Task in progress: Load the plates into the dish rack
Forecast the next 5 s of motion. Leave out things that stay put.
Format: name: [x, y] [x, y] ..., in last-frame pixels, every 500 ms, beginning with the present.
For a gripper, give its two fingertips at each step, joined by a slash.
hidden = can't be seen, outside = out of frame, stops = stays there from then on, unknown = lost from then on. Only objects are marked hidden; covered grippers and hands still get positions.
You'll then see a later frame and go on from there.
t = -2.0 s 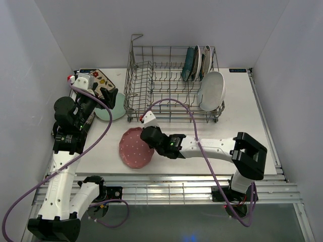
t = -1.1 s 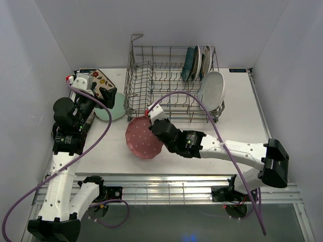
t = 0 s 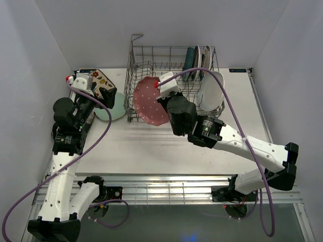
pink polka-dot plate: [152, 101] [163, 81] [173, 61] [180, 56] [188, 54] [189, 53] [188, 54] stops
left gripper: [117, 88]/[101, 88] [117, 88]/[101, 88] [117, 88]/[102, 88] [117, 88]/[102, 88] [117, 88]/[102, 88] [118, 89]/[103, 88] [119, 90]/[105, 87] [121, 90]/[107, 87] [122, 91]/[110, 87] [126, 90]/[114, 83] [130, 88]/[118, 79]
right gripper: [157, 99]/[162, 103] [166, 79]/[172, 81] [175, 60]/[181, 58] [184, 53]/[189, 51] [192, 50]/[196, 48] [193, 50]/[197, 48] [192, 51]/[196, 49] [191, 51]/[194, 49] stops

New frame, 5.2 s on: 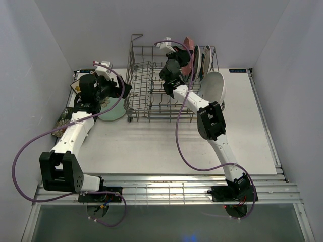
left gripper: [132, 87]/[120, 77] [137, 92]/[126, 82] [141, 96]/[130, 85] [141, 97]/[130, 86] [142, 98]/[131, 87] [143, 100]/[132, 89] stops

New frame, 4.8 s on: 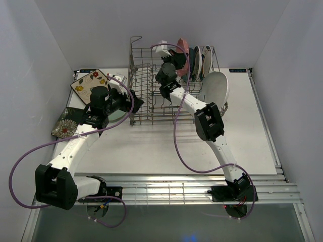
pink polka-dot plate: [182, 57] [182, 57] [184, 58] [181, 59] [178, 61] [176, 64] [175, 66] [175, 66] [174, 67] [167, 69] [164, 74]
right gripper: [185, 56]/[188, 54] [186, 57]/[189, 55] [187, 58]/[190, 56] [184, 60]/[188, 57] [181, 63]/[184, 60] [179, 67]/[183, 65] [179, 70]/[182, 68] [178, 70]/[182, 67] [177, 69]/[182, 66] [171, 68]/[178, 64] [164, 68]/[180, 61]

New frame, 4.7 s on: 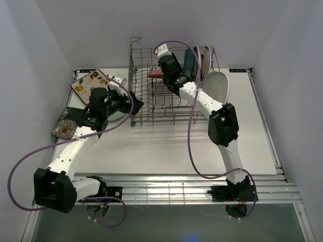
pink polka-dot plate: [164, 74] [164, 74] [164, 74] [164, 74] [164, 74] [164, 74] [164, 74] [164, 69] [167, 66] [170, 64] [176, 58]
left gripper: [144, 103]/[133, 92] [144, 103]/[133, 92] [144, 104]/[133, 92] [143, 104]/[132, 92] [143, 104]/[132, 92] [143, 104]/[132, 92] [143, 104]/[132, 92] [142, 103]/[132, 92] [143, 102]/[131, 91] [143, 101]/[131, 90] [142, 95]/[130, 86]
right gripper: [167, 69]/[179, 63] [162, 68]/[180, 59] [165, 79]/[177, 61] [165, 86]/[172, 62] [163, 87]/[167, 65] [162, 81]/[164, 71] [159, 78]/[160, 73] [163, 70]/[166, 67] [166, 66]/[170, 64] [169, 62]/[173, 60] [180, 56]/[184, 54]

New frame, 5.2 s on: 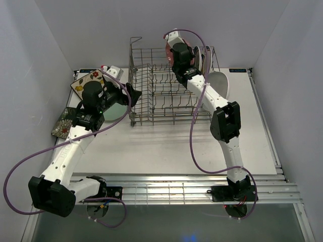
pink polka-dot plate: [180, 54] [185, 56] [186, 58] [187, 61] [188, 64] [187, 65] [185, 67] [183, 72] stops
left gripper: [142, 92]/[129, 83] [142, 89]/[129, 79] [144, 88]/[130, 77] [144, 89]/[130, 78] [144, 91]/[129, 79] [145, 93]/[130, 82] [145, 95]/[130, 84] [144, 97]/[130, 86] [144, 97]/[130, 86] [146, 97]/[131, 86] [159, 97]/[148, 85]
right gripper: [186, 53]/[191, 50] [190, 52]/[194, 50] [189, 52]/[193, 50] [188, 55]/[192, 52] [187, 58]/[191, 56] [187, 60]/[190, 58] [184, 63]/[187, 61] [179, 68]/[183, 65] [182, 68]/[185, 65] [181, 67]/[186, 64] [178, 64]/[188, 62]

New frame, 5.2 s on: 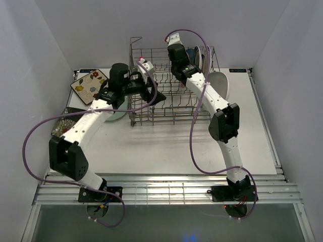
left gripper: [166, 98]/[157, 84] [177, 94]/[171, 80] [183, 86]/[176, 73] [184, 79]/[179, 71] [186, 75]/[182, 69] [188, 74]/[184, 69] [188, 74]/[186, 70] [188, 74]/[187, 71] [189, 73]/[188, 71] [189, 72]/[188, 70] [189, 70]/[188, 69]
right gripper: [177, 63]/[189, 61] [173, 58]/[190, 58] [173, 55]/[192, 56] [174, 54]/[194, 55] [177, 51]/[197, 54] [179, 51]/[199, 53] [181, 50]/[202, 53] [182, 50]/[203, 52] [182, 50]/[203, 52] [184, 50]/[204, 53] [187, 51]/[207, 54]

